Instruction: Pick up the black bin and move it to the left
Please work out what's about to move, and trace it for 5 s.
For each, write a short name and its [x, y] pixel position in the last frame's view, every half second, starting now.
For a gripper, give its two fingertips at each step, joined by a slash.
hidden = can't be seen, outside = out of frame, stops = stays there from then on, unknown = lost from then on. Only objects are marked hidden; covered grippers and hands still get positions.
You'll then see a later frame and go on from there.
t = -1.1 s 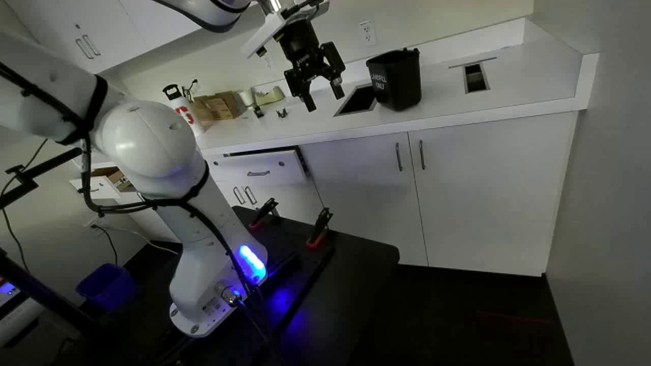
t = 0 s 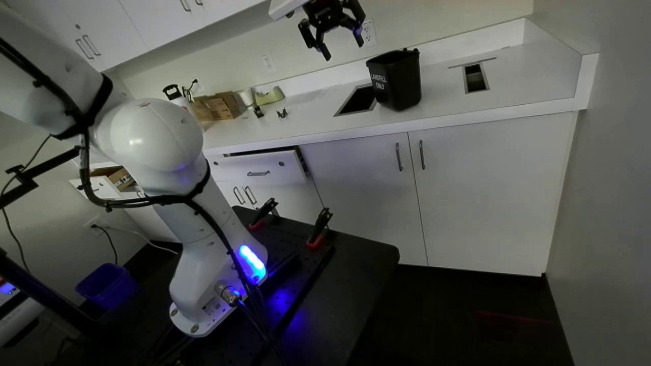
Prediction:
black landfill bin: [396, 78] [396, 78] [396, 78] [396, 78] [396, 78] [396, 78] [396, 78] [402, 76] [379, 66] [349, 54] [324, 50]
black robot gripper: [329, 59]/[361, 46] [330, 56]/[365, 43] [334, 57]/[367, 44] [355, 60]/[385, 46] [361, 62]/[389, 48] [364, 71]/[389, 57] [376, 76]/[389, 66] [384, 74]/[389, 69] [362, 64]/[366, 60] [333, 52]/[335, 49] [310, 48]/[312, 45]

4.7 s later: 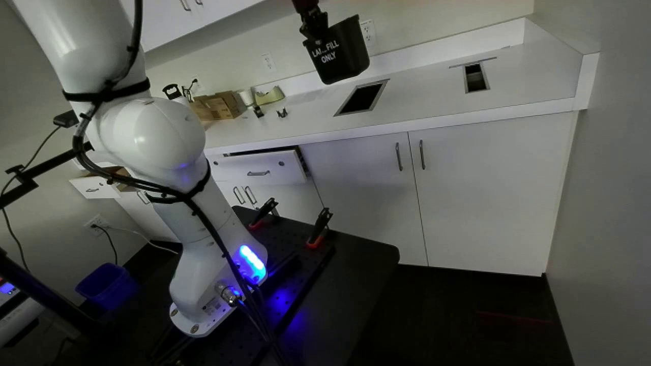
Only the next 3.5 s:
black landfill bin: [339, 50] [317, 51] [307, 58] [301, 67] [295, 76] [299, 87] [301, 93] [301, 93]
black robot gripper: [323, 48]/[325, 45] [304, 49]/[305, 46] [296, 56]/[297, 54] [292, 66]/[293, 63] [287, 75]/[288, 73] [292, 85]/[293, 83] [292, 87]/[294, 83] [285, 79]/[292, 72]

